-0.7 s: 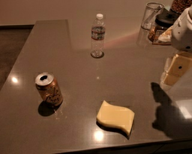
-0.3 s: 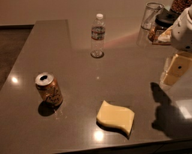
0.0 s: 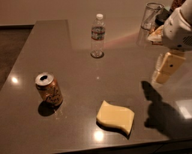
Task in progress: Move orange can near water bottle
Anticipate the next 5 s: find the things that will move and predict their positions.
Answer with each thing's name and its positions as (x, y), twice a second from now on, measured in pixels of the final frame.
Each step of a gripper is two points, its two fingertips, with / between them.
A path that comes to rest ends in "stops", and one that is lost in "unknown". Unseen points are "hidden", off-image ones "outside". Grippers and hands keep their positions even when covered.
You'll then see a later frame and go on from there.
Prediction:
orange soda can: (49, 90) (49, 90) (49, 90) (49, 90) (49, 90) (49, 90) (51, 90) (60, 84) (83, 70) (104, 60) (114, 55)
robot gripper: (155, 85)/(148, 38) (132, 83)/(125, 37) (101, 87)/(95, 41) (68, 97)/(67, 50) (49, 107)/(50, 59) (37, 110)/(39, 68) (38, 100)/(39, 75) (49, 87)/(50, 72) (73, 70)/(75, 59) (95, 56)/(98, 48) (106, 51)/(110, 44)

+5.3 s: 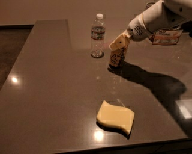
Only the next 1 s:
orange soda can: (119, 53) (117, 48) (112, 46)
robot gripper: (111, 48)/(115, 41) (109, 43)/(113, 37) (104, 41)/(108, 35)

